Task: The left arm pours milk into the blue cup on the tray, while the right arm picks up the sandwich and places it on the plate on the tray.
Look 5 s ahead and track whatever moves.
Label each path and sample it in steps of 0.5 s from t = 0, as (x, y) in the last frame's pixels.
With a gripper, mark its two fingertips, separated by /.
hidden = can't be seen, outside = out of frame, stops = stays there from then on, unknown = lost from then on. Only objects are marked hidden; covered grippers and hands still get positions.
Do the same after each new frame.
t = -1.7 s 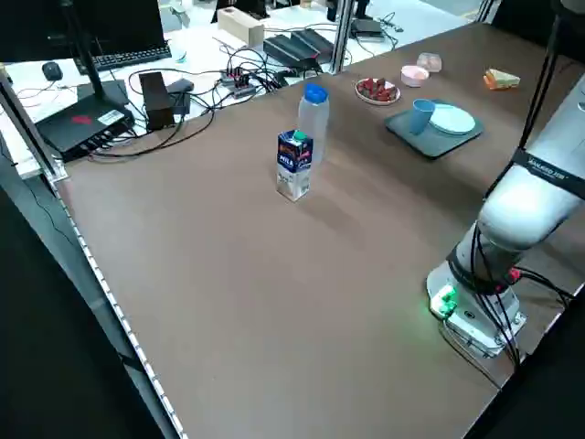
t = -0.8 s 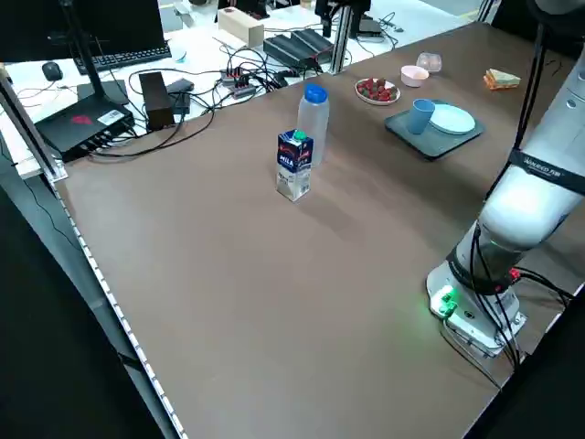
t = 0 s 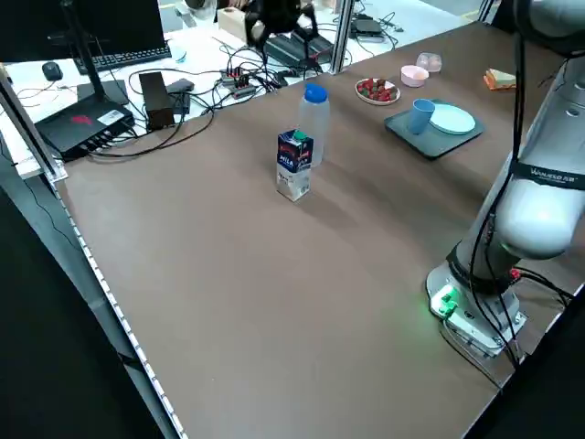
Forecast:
blue and white milk carton: (294, 166) (294, 166) (294, 166) (294, 166) (294, 166) (294, 166) (294, 166) (294, 166) (294, 166) (295, 163) (301, 135)
robot's left gripper: (305, 55)/(267, 60) (273, 119)/(241, 121) (256, 159)/(231, 151) (257, 155)/(235, 141) (280, 180)/(260, 165) (297, 187)/(277, 172) (294, 181)/(273, 166) (297, 178)/(276, 163) (301, 174)/(281, 159) (305, 172)/(286, 157) (299, 166)/(288, 158)
robot's right gripper: outside outside outside outside (524, 18)/(514, 23) (519, 37)/(514, 37) (509, 54)/(508, 51) (508, 61)/(509, 57) (506, 64)/(507, 61) (504, 72)/(505, 68) (503, 78)/(504, 74)

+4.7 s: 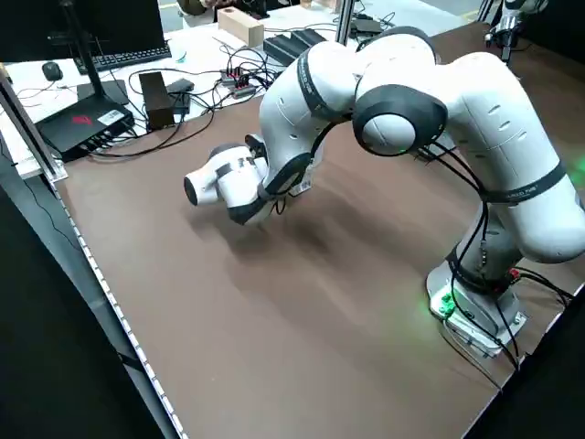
blue and white milk carton: (296, 162) (306, 112) (315, 62) (334, 33) (369, 45) (404, 57) (411, 64) (415, 70) (420, 77) (420, 76) (392, 69)
triangular sandwich: hidden hidden hidden (499, 78) (486, 77) (473, 77) (466, 86) (460, 97) (453, 107) (452, 111) (452, 112)
robot's left gripper: (303, 168)/(290, 159) (292, 147)/(281, 138) (287, 89)/(277, 79) (339, 31)/(327, 25) (390, 42)/(376, 38) (397, 72)/(384, 66) (406, 89)/(394, 82) (406, 94)/(395, 87) (405, 96)/(394, 89) (404, 96)/(393, 90) (394, 92)/(382, 86)
robot's right gripper: (504, 74)/(504, 71) (503, 80)/(504, 77) (504, 79)/(504, 79) (506, 71)/(506, 70) (492, 65)/(492, 64) (476, 73)/(476, 72) (453, 82)/(451, 82) (455, 100)/(454, 99) (456, 104)/(453, 103) (460, 100)/(454, 97) (469, 56)/(461, 53)

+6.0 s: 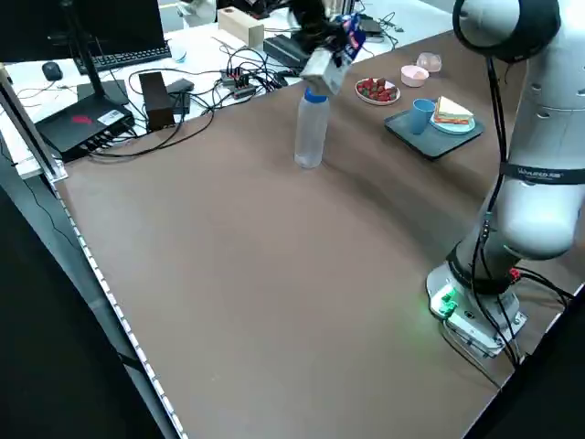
blue and white milk carton: (334, 54) (314, 91) (294, 127) (281, 155) (281, 163) (281, 168) stops
robot's left gripper: (341, 63)/(328, 65) (295, 114)/(285, 110) (288, 157)/(279, 150) (282, 163)/(273, 155) (287, 170)/(277, 162) (290, 174)/(278, 164) (286, 180)/(267, 165) (260, 188)/(238, 172) (242, 142)/(218, 121) (279, 62)/(256, 47) (333, 44)/(308, 38)

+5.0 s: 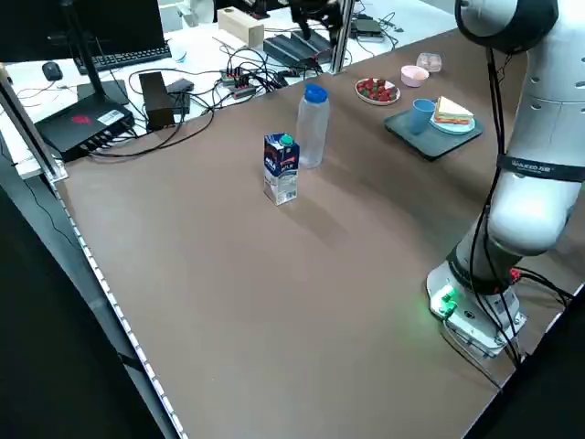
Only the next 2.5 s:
robot's left gripper: (333, 44)/(308, 38) (365, 38)/(333, 36) (380, 19)/(348, 19) (394, 1)/(364, 2) (384, 10)/(355, 12) (378, 9)/(351, 12)

